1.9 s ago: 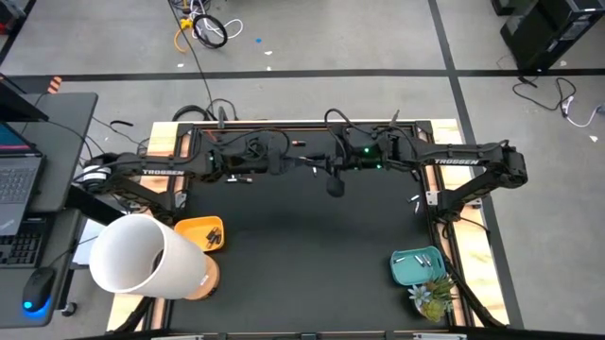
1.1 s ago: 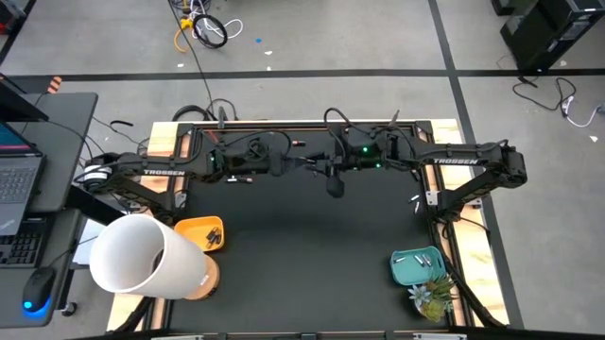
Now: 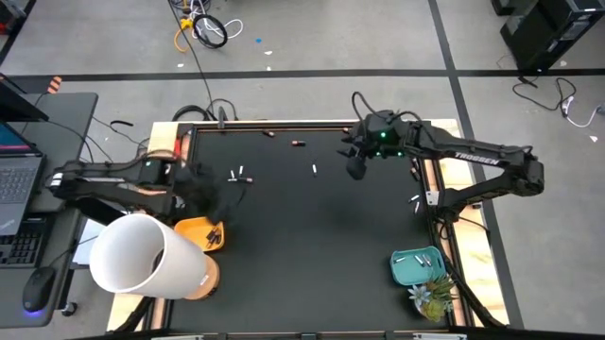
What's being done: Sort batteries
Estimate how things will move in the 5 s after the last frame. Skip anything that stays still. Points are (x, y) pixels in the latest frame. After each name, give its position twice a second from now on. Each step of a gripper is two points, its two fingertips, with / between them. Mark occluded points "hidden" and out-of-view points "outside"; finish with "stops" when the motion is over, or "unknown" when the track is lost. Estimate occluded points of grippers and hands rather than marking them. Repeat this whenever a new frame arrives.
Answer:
robot's left gripper: (229, 218)/(231, 219) (190, 226)/(192, 228) (192, 226)/(195, 228) (192, 225)/(197, 229) (203, 213)/(210, 217) (263, 186)/(267, 190) (291, 173)/(296, 175) (293, 142)/(298, 144) (293, 146)/(296, 151) (290, 139)/(294, 145) (287, 130)/(290, 135)
robot's right gripper: (338, 152)/(341, 143) (328, 152)/(331, 145) (326, 157)/(329, 150) (325, 157)/(328, 151) (324, 157)/(327, 150) (324, 154)/(327, 149) (341, 164)/(342, 160) (395, 189)/(398, 185) (403, 196)/(406, 192) (387, 177)/(390, 174) (395, 149)/(398, 145)

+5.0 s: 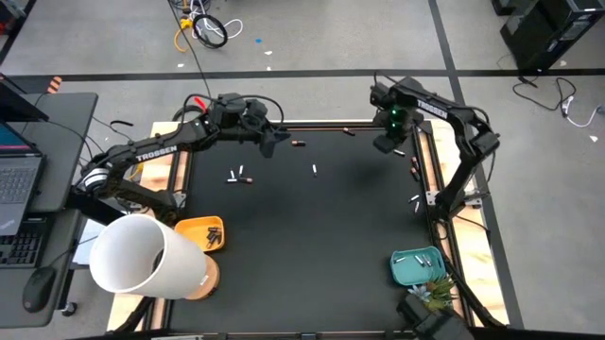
robot's left gripper: (287, 130)/(290, 135) (287, 130)/(290, 135) (287, 130)/(291, 134) (288, 128)/(291, 133) (297, 142)/(299, 147) (313, 143)/(315, 148) stops
robot's right gripper: (395, 149)/(398, 145) (402, 159)/(406, 155) (411, 164)/(413, 160) (414, 167)/(415, 162) (388, 179)/(393, 173) (402, 173)/(410, 170) (394, 169)/(402, 171) (414, 170)/(419, 173) (408, 171)/(412, 174) (413, 173)/(416, 177) (417, 172)/(420, 176)

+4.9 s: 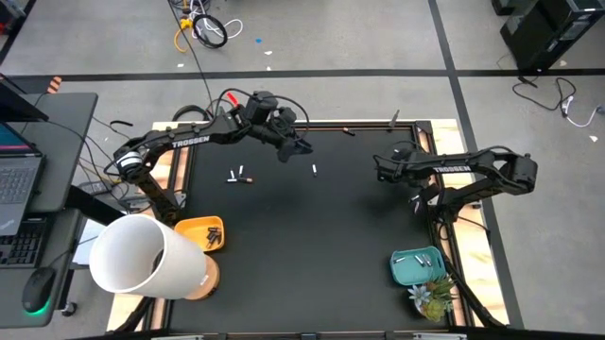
robot's right gripper: (417, 171)/(420, 175) (413, 175)/(417, 178) (401, 175)/(405, 177) (399, 179)/(399, 179) (383, 176)/(383, 176) (380, 170)/(380, 170) (395, 176)/(406, 181) (401, 171)/(410, 176) (407, 171)/(415, 176) stops

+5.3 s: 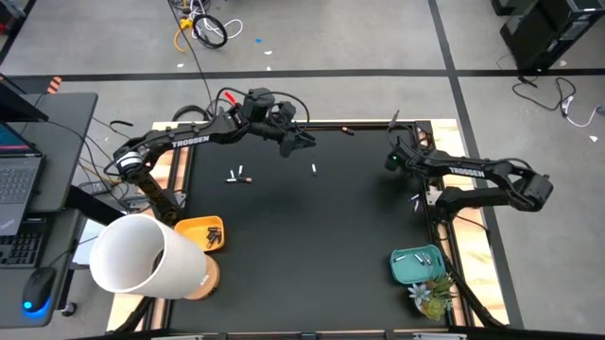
black and copper battery: hidden hidden hidden hidden hidden hidden hidden (351, 126) (337, 128) (320, 130) (314, 132)
robot's right gripper: (407, 171)/(408, 172) (403, 170)/(403, 170) (394, 161)/(397, 162) (386, 162)/(397, 163) (389, 165)/(390, 165) (387, 166)/(388, 167) (369, 153)/(370, 153) (350, 124)/(350, 124) (329, 122)/(329, 121) (313, 128)/(313, 127) (315, 136)/(315, 135)

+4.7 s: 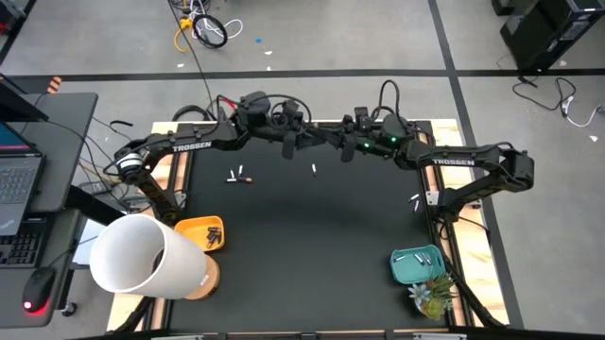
black and copper battery: (313, 131) (314, 133) (296, 141) (283, 147) hidden hidden hidden hidden hidden hidden hidden
robot's left gripper: (325, 136)/(325, 137) (326, 136)/(325, 138) (323, 136)/(323, 138) (252, 181)/(251, 184) (196, 217)/(196, 219) (195, 222)/(196, 225) (208, 217)/(211, 218) (205, 231)/(209, 231) (209, 234)/(212, 233) (214, 234)/(217, 233) (212, 237)/(215, 236)
robot's right gripper: (314, 133)/(314, 133) (315, 136)/(315, 134) (318, 136)/(319, 132) (342, 127)/(346, 124) (347, 126)/(351, 123) (347, 127)/(351, 124) (347, 128)/(350, 124) (343, 140)/(345, 135) stops

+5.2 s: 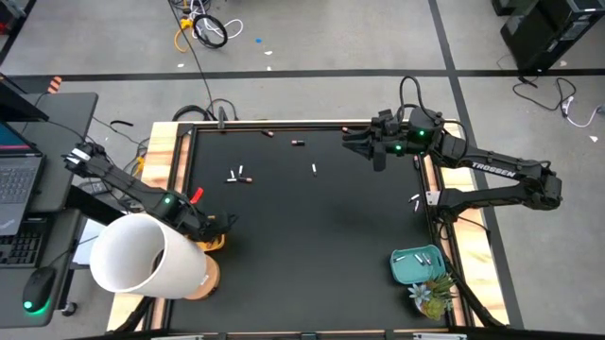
robot's left gripper: (213, 238)/(216, 237) (207, 241)/(211, 241) (202, 243)/(207, 242) (203, 236)/(212, 236) (232, 203)/(239, 205) (250, 175)/(257, 180) (266, 167)/(271, 171) (286, 168)/(289, 172) (285, 161)/(289, 165) (283, 155)/(285, 158) (281, 151)/(285, 154)
robot's right gripper: (343, 144)/(343, 139) (343, 145)/(343, 140) (343, 145)/(343, 140) (343, 144)/(343, 139) (343, 143)/(343, 139) (342, 147)/(343, 146) (378, 175)/(381, 174) (394, 192)/(399, 192) (394, 187)/(402, 189) (406, 214)/(410, 208) (409, 206)/(410, 199)

